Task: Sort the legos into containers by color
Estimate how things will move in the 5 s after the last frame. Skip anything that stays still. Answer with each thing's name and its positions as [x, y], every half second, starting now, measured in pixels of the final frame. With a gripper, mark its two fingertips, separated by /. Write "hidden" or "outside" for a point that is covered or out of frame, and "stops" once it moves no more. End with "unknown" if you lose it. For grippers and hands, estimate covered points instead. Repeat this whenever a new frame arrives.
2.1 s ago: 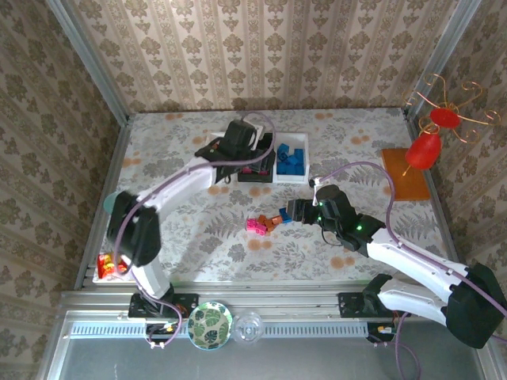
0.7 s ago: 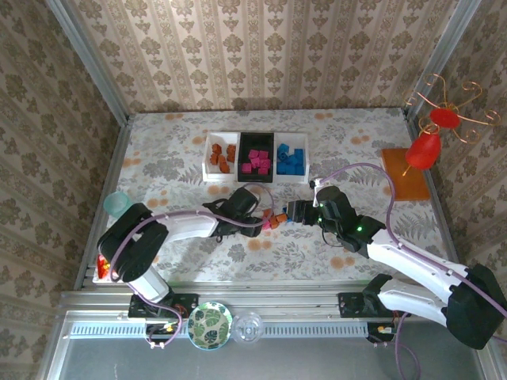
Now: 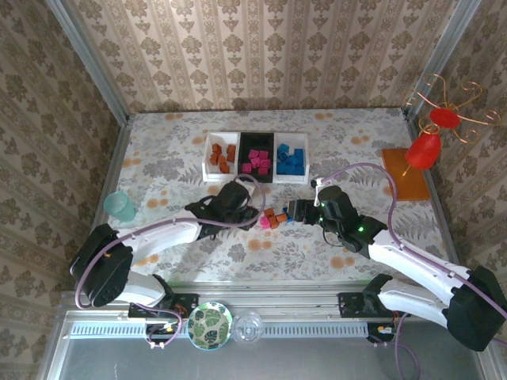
blue lego brick: [288, 214] [288, 214] hidden hidden hidden hidden [306, 215] hidden hidden hidden hidden
robot's left gripper: [244, 209]/[254, 213] [251, 152]/[261, 154] [248, 144]/[268, 147] [236, 186]/[259, 193] [215, 211]/[239, 215] [215, 212]/[239, 215] [214, 212]/[238, 215] [212, 210]/[238, 213] [223, 215]/[245, 220] [246, 215]/[265, 224] [256, 219]/[272, 229]
robot's right gripper: [292, 203]/[309, 202] [293, 206]/[309, 205] [294, 208]/[311, 207] [282, 223]/[298, 220] [281, 214]/[297, 213] [292, 211]/[301, 211] [301, 209]/[318, 210] [302, 214]/[310, 214] [285, 160]/[292, 160] [281, 147]/[298, 148] [291, 160]/[310, 162]

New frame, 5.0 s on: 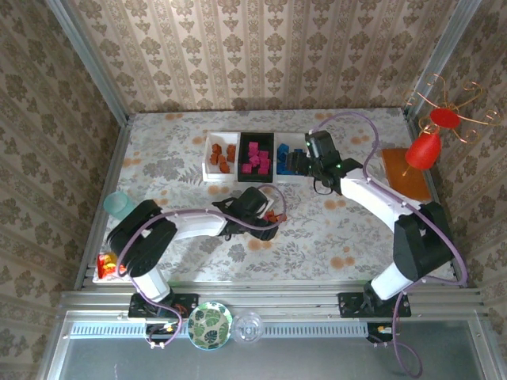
orange lego brick: [281, 218] [281, 218] [281, 218] hidden hidden hidden hidden hidden [228, 166] stops
robot's left gripper: [256, 219]/[272, 229] [261, 218]/[270, 223] [250, 210]/[258, 213] [251, 141]/[259, 142] [248, 141]/[267, 145] [226, 190]/[249, 195] [202, 218]/[227, 220] [199, 224]/[223, 225] [198, 225]/[223, 226] [231, 218]/[252, 224] [261, 215]/[276, 220]
robot's right gripper: [292, 161]/[310, 162] [296, 165]/[314, 167] [298, 171]/[317, 174] [291, 203]/[308, 203] [276, 221]/[293, 218] [277, 215]/[284, 214] [259, 189]/[265, 187] [217, 152]/[224, 151] [224, 159]/[239, 158] [272, 195]/[289, 193] [305, 201]/[323, 201]

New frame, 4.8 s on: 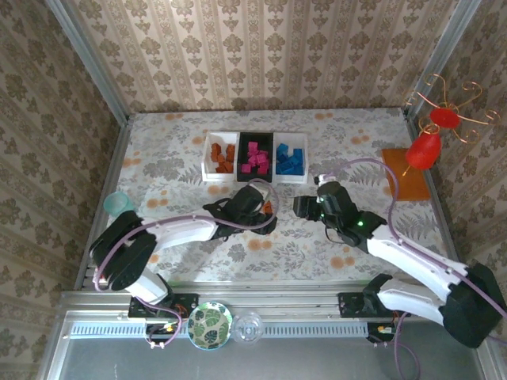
orange lego brick: [269, 213] hidden hidden hidden hidden hidden [230, 146] [230, 146] [230, 146] [230, 146] hidden
robot's left gripper: [256, 214]/[272, 221] [264, 213]/[275, 217] [256, 219]/[261, 221] [218, 160]/[223, 160] [216, 151]/[229, 149] [227, 171]/[248, 173] [232, 213]/[253, 218] [252, 205]/[272, 210] [262, 200]/[273, 204] [254, 206]/[262, 208] [215, 170]/[224, 170]
robot's right gripper: [297, 201]/[315, 200] [307, 201]/[324, 202] [307, 203]/[325, 203] [304, 204]/[322, 204] [303, 204]/[321, 205] [301, 207]/[319, 207] [296, 211]/[313, 211] stops

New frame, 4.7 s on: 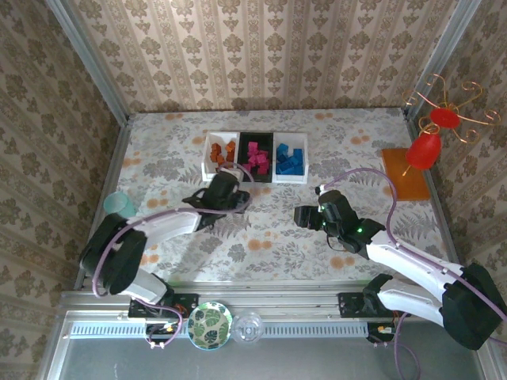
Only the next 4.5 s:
robot's left gripper: [237, 195]/[246, 197] [211, 156]/[219, 155] [209, 144]/[233, 141] [189, 156]/[217, 158] [148, 170]/[179, 166] [150, 182]/[178, 182] [149, 181]/[177, 180] stops
robot's right gripper: [298, 211]/[316, 211] [298, 211]/[316, 211] [299, 210]/[318, 210] [300, 204]/[327, 204] [300, 200]/[327, 201] [301, 200]/[328, 201] [314, 192]/[342, 194] [344, 179]/[373, 181] [340, 176]/[367, 177] [339, 175]/[366, 175]

